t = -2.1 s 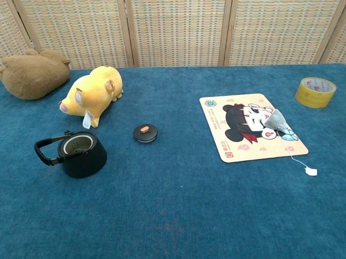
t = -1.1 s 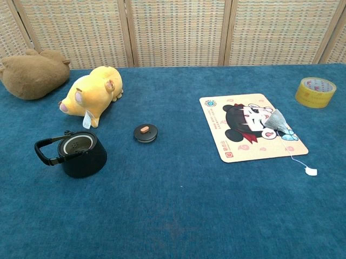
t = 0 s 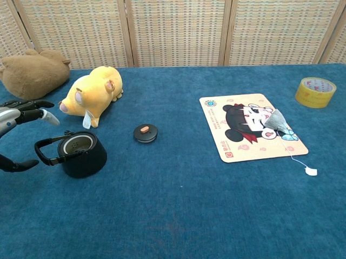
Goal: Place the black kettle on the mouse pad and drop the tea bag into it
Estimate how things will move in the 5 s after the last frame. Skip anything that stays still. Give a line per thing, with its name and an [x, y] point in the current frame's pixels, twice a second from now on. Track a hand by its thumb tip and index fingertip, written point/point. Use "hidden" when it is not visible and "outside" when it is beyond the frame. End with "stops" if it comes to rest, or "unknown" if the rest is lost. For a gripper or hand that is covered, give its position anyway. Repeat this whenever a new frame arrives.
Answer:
black kettle: [79, 154] [79, 154] [80, 153] [81, 153] [82, 154] [90, 155] [129, 148] [175, 148] [199, 140] [223, 137] [227, 141]
left robot hand: [38, 162]/[58, 124] [52, 160]/[71, 125] [66, 153]/[82, 127] [62, 149]/[70, 140] [60, 137]/[70, 129] [78, 121]/[90, 113] [126, 112]/[138, 107] [178, 112]/[187, 109] [208, 106]/[215, 103] [228, 110]/[236, 105] [236, 122]/[255, 103]

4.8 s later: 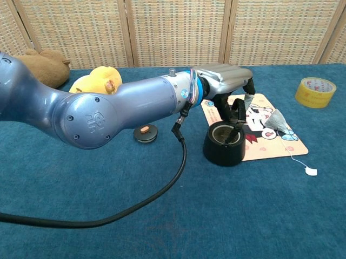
left robot hand: [236, 119]/[245, 110] [236, 126]/[269, 91] [220, 104]/[253, 64] [119, 69]/[145, 20] [2, 76]/[25, 14] outside outside outside outside outside outside
right robot hand: outside outside outside outside outside outside outside [337, 146]/[316, 124] [326, 157]/[314, 140] [325, 164]/[319, 154] [323, 170]/[317, 160]

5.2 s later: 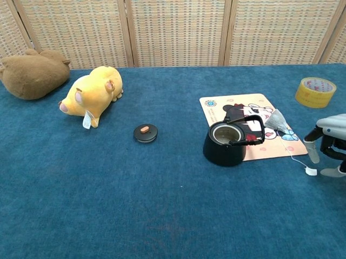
right robot hand: [322, 172]/[316, 162] [318, 175]/[313, 166] [316, 176]/[311, 167] [315, 178]/[309, 169] [313, 176]/[308, 168] [312, 171]/[308, 166] [310, 166]/[307, 164] [310, 161]/[307, 159] [317, 140]/[315, 139] [311, 102]/[309, 100] [303, 72]/[301, 70]

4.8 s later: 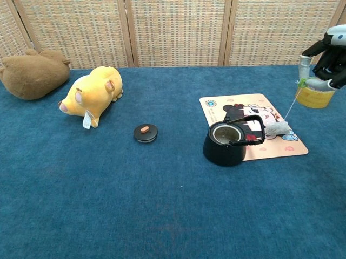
tea bag with string and tag: [278, 128] [277, 127] [262, 108] [237, 105] [220, 124] [223, 132] stops
right robot hand: [305, 81]/[303, 79] [300, 58]/[297, 55] [277, 35]/[274, 33] [252, 32]/[250, 29] [234, 40]/[232, 38] [235, 57]/[233, 55] [242, 79]/[239, 77] [248, 118]/[245, 116] [249, 142]/[241, 139] [256, 139]/[226, 125] [260, 130]/[226, 123]

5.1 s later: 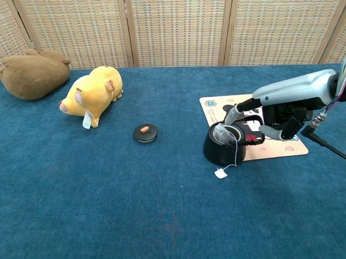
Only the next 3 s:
right robot hand: [260, 128]/[227, 124] [258, 139]/[228, 135] [256, 143]/[226, 140] [259, 126]/[228, 122] [279, 77]/[247, 63] [335, 54]/[316, 34] outside

